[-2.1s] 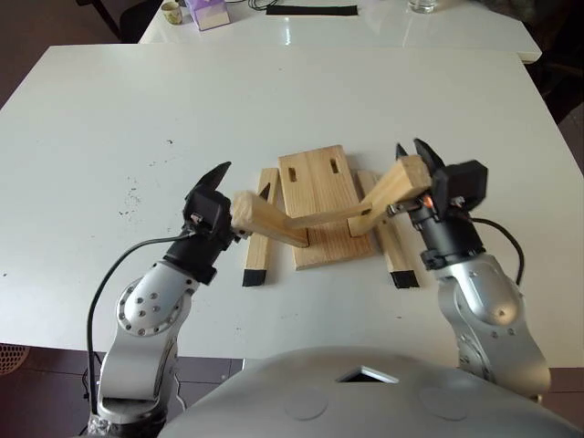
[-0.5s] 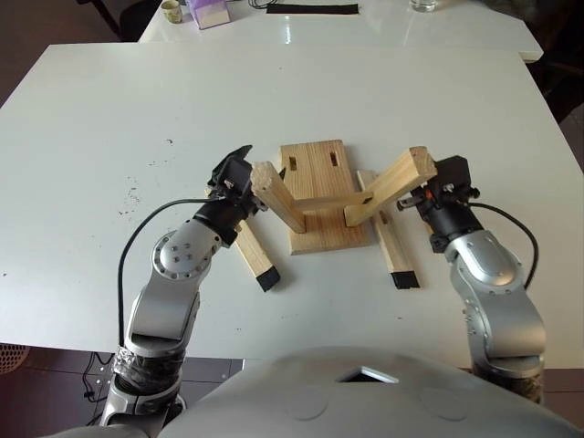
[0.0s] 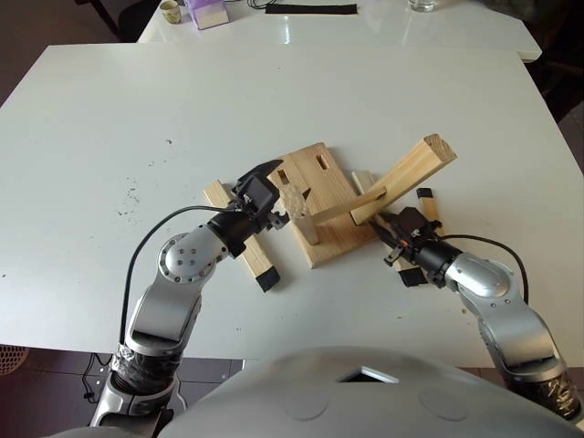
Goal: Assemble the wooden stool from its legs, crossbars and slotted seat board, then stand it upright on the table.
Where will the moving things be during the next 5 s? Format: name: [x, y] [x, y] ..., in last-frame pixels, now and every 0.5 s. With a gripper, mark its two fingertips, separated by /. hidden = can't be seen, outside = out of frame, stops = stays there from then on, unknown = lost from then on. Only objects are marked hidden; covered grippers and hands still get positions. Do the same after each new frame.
wooden stool seat with two legs and crossbar: [339, 196] [353, 204] [359, 209] [357, 208] [353, 207] [342, 200] [333, 191] [332, 191] [333, 193] [328, 198] [325, 200]
slotted wooden leg with black tip: [241, 236] [241, 236] [241, 236] [241, 236] [237, 239] [231, 244] stops
slotted wooden leg with black tip: [389, 228] [400, 221] [406, 217] [405, 216] [405, 215] stops
left gripper: [284, 160]/[310, 188] [285, 148]/[311, 177] [289, 117]/[313, 148] [302, 102]/[318, 134] [305, 142]/[315, 172] [291, 167]/[299, 198] [285, 156]/[296, 190] [269, 97]/[291, 134] [276, 177]/[279, 209] [286, 210]/[287, 244] [281, 207]/[283, 241]
right gripper: [370, 222]/[381, 213] [385, 211]/[394, 201] [397, 217]/[404, 204] [384, 258]/[387, 243] [356, 285]/[357, 271] [352, 259]/[354, 247] [356, 239]/[360, 228] [367, 238]/[371, 226] [359, 235]/[365, 225] [361, 228]/[366, 218] [364, 224]/[370, 214]

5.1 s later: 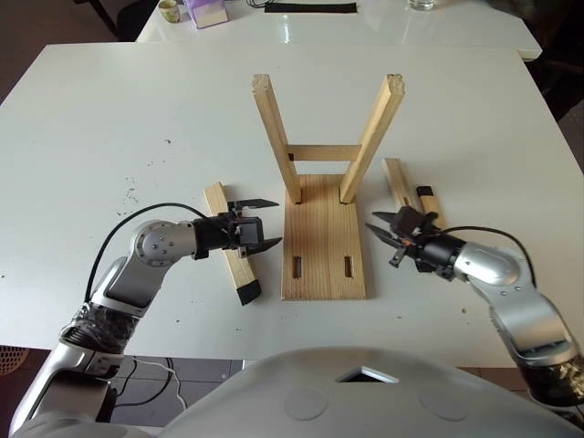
slotted wooden leg with black tip: [231, 244] [231, 244] [231, 244] [239, 238] [241, 228] [242, 229] [244, 232] stops
short wooden crossbar with black ends: [433, 218] [433, 218] [433, 218] [434, 218] [434, 216] [428, 183] [422, 141] [385, 147] [352, 172] [344, 186] [274, 181]
left gripper: [279, 204]/[282, 238] [253, 205]/[263, 238] [228, 206]/[244, 237] [228, 203]/[241, 235] [234, 194]/[242, 228] [272, 171]/[281, 210] [319, 144]/[331, 189] [356, 135]/[366, 188] [371, 148]/[376, 190] [366, 165]/[369, 192] [290, 166]/[294, 187]
right gripper: [365, 224]/[371, 214] [399, 226]/[414, 217] [432, 228]/[456, 221] [427, 231]/[451, 224] [428, 229]/[446, 224] [431, 208]/[445, 195] [433, 183]/[444, 159] [408, 191]/[414, 162] [380, 209]/[384, 180] [368, 210]/[370, 181] [372, 231]/[377, 207]

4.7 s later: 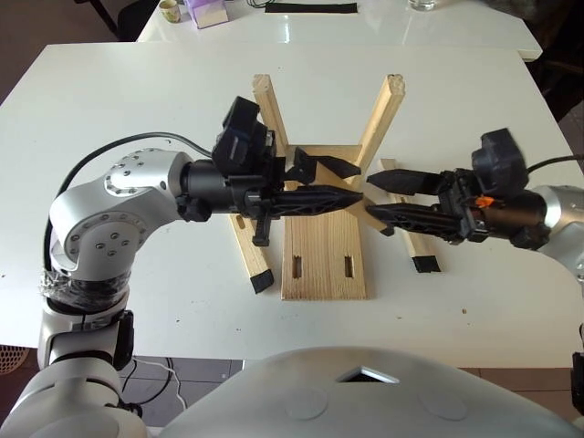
slotted wooden leg with black tip: [245, 234] [245, 234] [245, 234] [242, 236] [238, 242] [242, 234] [239, 226] [235, 219] [233, 212] [231, 205] [227, 199]
short wooden crossbar with black ends: [343, 191] [228, 175] [224, 203] [218, 211] [219, 217] [223, 206] [221, 198] [219, 191] [216, 183] [213, 176] [216, 172]
left gripper: [361, 171]/[364, 195] [243, 162]/[247, 181] [236, 193]/[241, 210] [231, 201]/[234, 218] [234, 209]/[234, 226] [238, 199]/[241, 215] [234, 193]/[239, 213] [230, 188]/[236, 211] [227, 194]/[240, 211] [225, 202]/[246, 212] [217, 210]/[246, 214]
right gripper: [365, 208]/[366, 179] [376, 246]/[385, 225] [373, 248]/[383, 227] [370, 253]/[381, 231] [370, 253]/[380, 232] [367, 258]/[375, 237] [365, 256]/[374, 236] [364, 255]/[373, 235] [364, 257]/[374, 237] [363, 260]/[374, 240] [362, 263]/[374, 243]

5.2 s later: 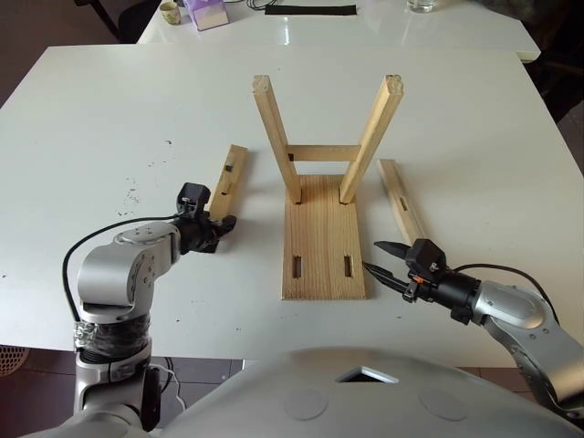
slotted wooden leg with black tip: [223, 198] [227, 181] [182, 5] [286, 42] [390, 80] [447, 104] [434, 108] [426, 123] [421, 141] [434, 130] [440, 137]
short wooden crossbar with black ends: [227, 175] [206, 152] [189, 46] [221, 60] [253, 75] [268, 90] [259, 107] [261, 125] [268, 141] [290, 120] [311, 122]
left gripper: [206, 214]/[236, 218] [204, 193]/[229, 198] [190, 0]/[214, 0] [241, 62]/[262, 81] [293, 124]/[310, 162] [322, 164]/[336, 212] [318, 169]/[331, 216] [318, 179]/[329, 224] [319, 189]/[329, 234] [305, 186]/[313, 225] [290, 184]/[296, 218]
right gripper: [362, 263]/[373, 243] [361, 257]/[373, 239] [393, 165]/[409, 145] [385, 176]/[401, 151] [376, 186]/[393, 157] [374, 197]/[388, 160] [383, 207]/[390, 159] [376, 204]/[375, 156] [360, 195]/[353, 151] [373, 178]/[370, 135] [384, 177]/[383, 137]

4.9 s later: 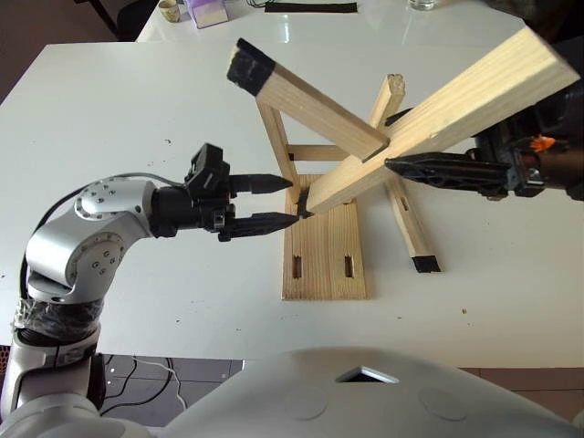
wooden stool seat with two legs and crossbar: [325, 200] [325, 200] [328, 199] [313, 195] [313, 187] [319, 178] [323, 172] stops
slotted wooden leg with black tip: [445, 120] [417, 203] [401, 240] [381, 240] [382, 228] [389, 213] [394, 202] stops
slotted wooden leg with black tip: [408, 215] [408, 215] [408, 215] [408, 215] [408, 215] [408, 215] [408, 215] [408, 215] [408, 215] [408, 215] [419, 196]
short wooden crossbar with black ends: [308, 102] [323, 201] [326, 244] [310, 243] [313, 233] [322, 221] [328, 212] stops
left gripper: [294, 183]/[299, 218] [276, 187]/[285, 218] [271, 185]/[281, 215] [274, 184]/[284, 212] [265, 182]/[276, 209] [252, 181]/[266, 207] [242, 177]/[257, 202] [243, 167]/[259, 191] [250, 166]/[266, 189] [252, 163]/[267, 187] [239, 137]/[257, 158]
right gripper: [384, 163]/[384, 122] [382, 234]/[380, 197] [377, 265]/[374, 231] [360, 262]/[356, 230] [378, 248]/[384, 218] [406, 231]/[424, 203] [425, 218]/[455, 195] [405, 220]/[443, 211] [399, 227]/[424, 220] [399, 233]/[426, 228] [410, 221]/[439, 216]

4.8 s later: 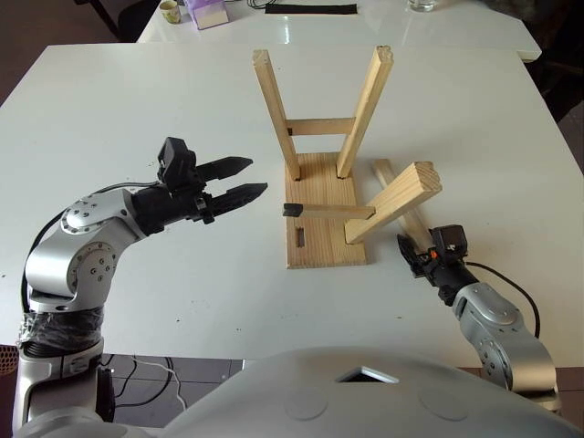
slotted wooden leg with black tip: [407, 214] [436, 169] [417, 80] [381, 41] [333, 59] [324, 68] [347, 13] [219, 104] [211, 164] [238, 200] [246, 206]
left gripper: [253, 161]/[268, 184] [217, 102]/[240, 119] [301, 38]/[331, 49] [342, 0]/[378, 9] [283, 41]/[324, 71] [278, 48]/[320, 78] [248, 8]/[282, 13] [198, 102]/[221, 123] [210, 162]/[228, 185] [234, 199]/[249, 218] [242, 205]/[255, 224]
right gripper: [397, 235]/[427, 229] [429, 202]/[457, 196] [423, 144]/[448, 109] [414, 136]/[433, 79] [412, 162]/[424, 104] [401, 162]/[415, 108] [475, 123]/[480, 86] [487, 150]/[497, 122] [471, 161]/[483, 132] [455, 165]/[467, 135] [448, 171]/[461, 141]

